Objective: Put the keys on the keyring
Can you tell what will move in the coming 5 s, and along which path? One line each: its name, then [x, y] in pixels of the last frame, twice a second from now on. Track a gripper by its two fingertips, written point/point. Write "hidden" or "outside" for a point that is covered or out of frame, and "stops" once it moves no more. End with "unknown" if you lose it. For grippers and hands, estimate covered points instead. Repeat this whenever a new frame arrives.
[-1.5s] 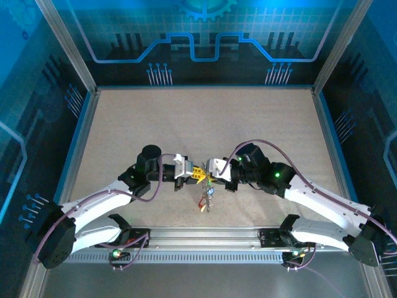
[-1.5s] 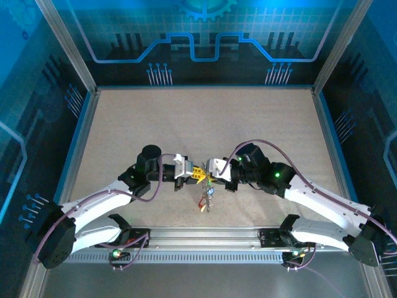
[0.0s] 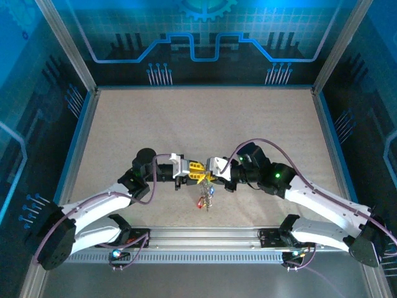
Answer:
robot's right gripper: [208, 176]/[208, 176] [207, 176]/[207, 176] [207, 176]/[208, 170] [209, 182]/[210, 176] [205, 180]/[206, 174] [210, 182]/[212, 175] [208, 184]/[210, 175] [203, 185]/[206, 177] [208, 176]/[209, 175] [212, 176]/[212, 176] [211, 173]/[211, 173]

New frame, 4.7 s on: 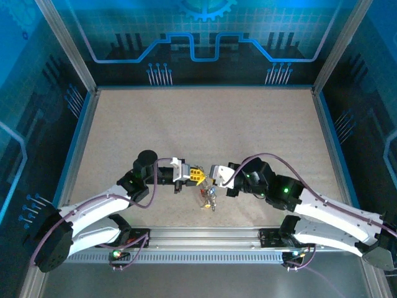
large metal keyring with keys: [205, 186] [207, 185] [210, 180] [218, 175] [197, 176] [184, 183] [191, 185] [202, 185] [208, 185] stops
key with green tag: [207, 180] hidden hidden hidden hidden hidden hidden hidden hidden hidden [233, 179]
robot's left gripper: [205, 177]/[205, 177] [205, 175]/[205, 176] [202, 161]/[205, 175] [166, 131]/[186, 146] [144, 132]/[167, 136] [133, 131]/[156, 131] [135, 132]/[158, 133] [138, 136]/[161, 137] [138, 136]/[160, 137] [134, 138]/[157, 138] [130, 140]/[153, 140]
robot's right gripper: [212, 175]/[212, 175] [211, 172]/[211, 172] [215, 162]/[215, 162] [226, 149]/[226, 148] [203, 153]/[203, 153] [181, 165]/[181, 165] [199, 170]/[199, 170] [222, 172]/[222, 172] [233, 177]/[233, 176] [235, 185]/[233, 164] [245, 146]/[262, 129]

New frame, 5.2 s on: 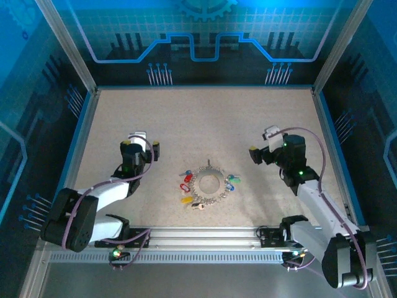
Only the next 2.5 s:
robot's left gripper: [131, 142]/[153, 143] [138, 139]/[160, 142] [141, 139]/[161, 144] [134, 140]/[153, 142] stops

